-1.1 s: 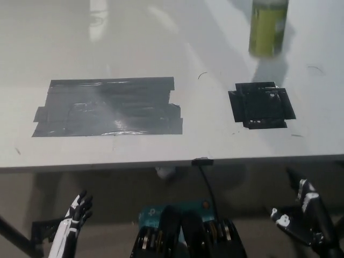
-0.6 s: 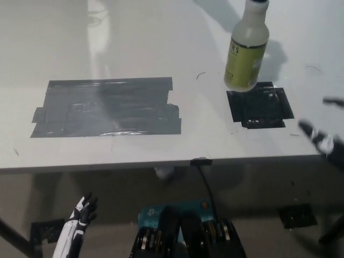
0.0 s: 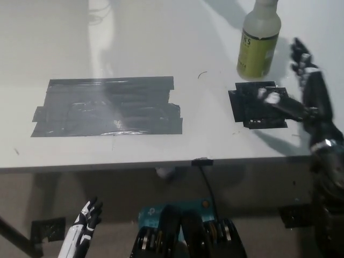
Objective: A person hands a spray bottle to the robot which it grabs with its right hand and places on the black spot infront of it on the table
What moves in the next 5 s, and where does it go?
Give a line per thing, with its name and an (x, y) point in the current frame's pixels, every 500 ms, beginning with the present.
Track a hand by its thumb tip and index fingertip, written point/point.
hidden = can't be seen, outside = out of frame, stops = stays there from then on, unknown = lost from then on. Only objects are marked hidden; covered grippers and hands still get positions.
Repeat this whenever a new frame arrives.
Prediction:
spray bottle with green label: (260, 34) (245, 40) (246, 38) (248, 34) (247, 28) (255, 33) (258, 67) (259, 70) (255, 70) (254, 72) (254, 75)
left robot hand: (100, 210)/(96, 197) (101, 207)/(97, 194) (101, 202)/(98, 190) (102, 200)/(98, 187) (102, 200)/(98, 187) (102, 200)/(98, 187) (102, 200)/(99, 187) (103, 200)/(99, 187) (102, 200)/(98, 187) (100, 200)/(96, 185) (98, 198)/(94, 184)
right robot hand: (254, 91)/(296, 38) (217, 54)/(264, 10) (215, 46)/(265, 6) (218, 44)/(263, 14) (222, 31)/(262, 19) (231, 35)/(271, 25) (238, 77)/(272, 67) (238, 82)/(273, 65) (235, 84)/(271, 51) (231, 89)/(266, 51) (232, 95)/(270, 53)

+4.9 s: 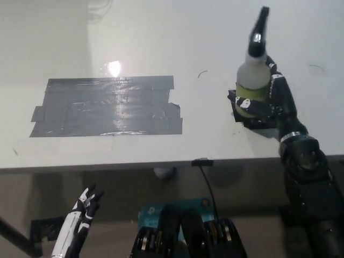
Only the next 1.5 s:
right robot hand: (228, 96)/(267, 55) (245, 94)/(283, 43) (265, 118)/(304, 62) (285, 175)/(333, 103)

